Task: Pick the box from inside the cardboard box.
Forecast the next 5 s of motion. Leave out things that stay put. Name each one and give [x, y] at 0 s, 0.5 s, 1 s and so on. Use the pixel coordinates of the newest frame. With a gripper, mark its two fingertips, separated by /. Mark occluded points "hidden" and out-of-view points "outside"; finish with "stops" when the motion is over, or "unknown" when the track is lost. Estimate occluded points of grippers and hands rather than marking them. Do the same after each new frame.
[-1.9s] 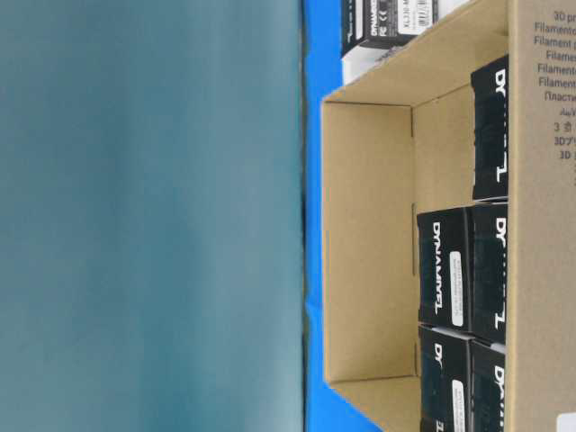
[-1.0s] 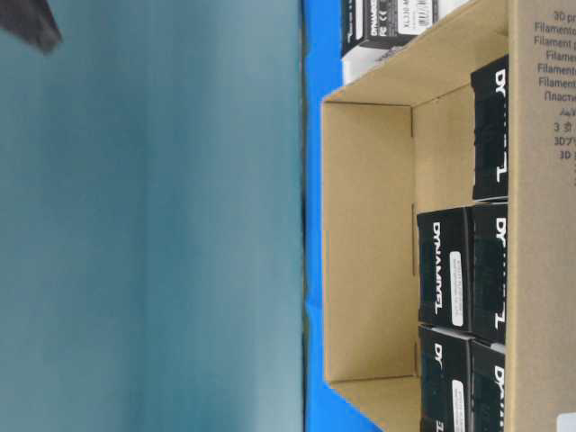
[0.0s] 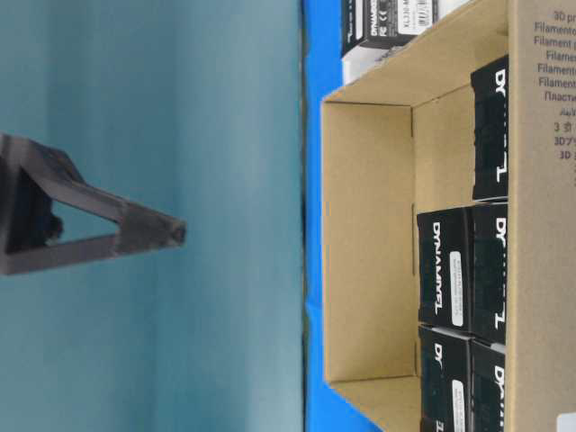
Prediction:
small black Dynamixel box: [468, 266] [468, 266] [468, 266] [468, 266] [468, 266] [468, 266] [451, 261] [435, 256] [429, 253] [426, 249] [423, 245]
black robot gripper: [184, 234]/[180, 230] [243, 267]/[241, 253] [329, 287]/[316, 267] [416, 289]/[387, 268] [453, 286]/[419, 265] [466, 283]/[430, 262] [442, 275]/[413, 257] [414, 268]/[394, 252] [365, 260]/[347, 246] [202, 240]/[191, 230] [40, 219]/[35, 214]

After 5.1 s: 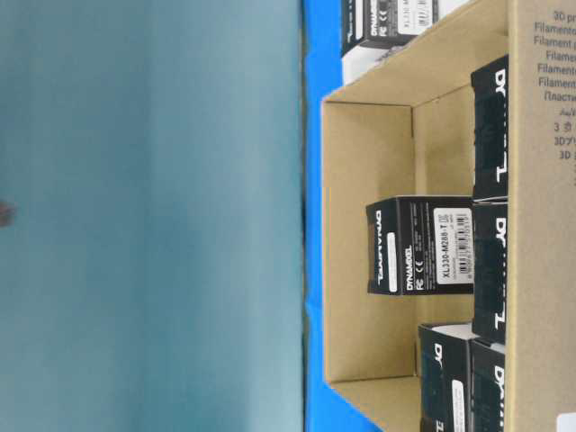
small black Dynamixel box: [423, 245] [423, 245] [423, 245] [423, 245] [423, 245] [423, 245] [423, 245] [423, 245] [343, 255] [163, 207] [4, 156]
black robot gripper: [13, 216]/[9, 212] outside outside [219, 274]/[211, 269] [342, 260]/[331, 255] [393, 255]/[372, 246] [450, 247]/[418, 238] [462, 247]/[434, 239] [361, 259]/[340, 249] [169, 209]/[158, 204] [4, 156]/[0, 156]

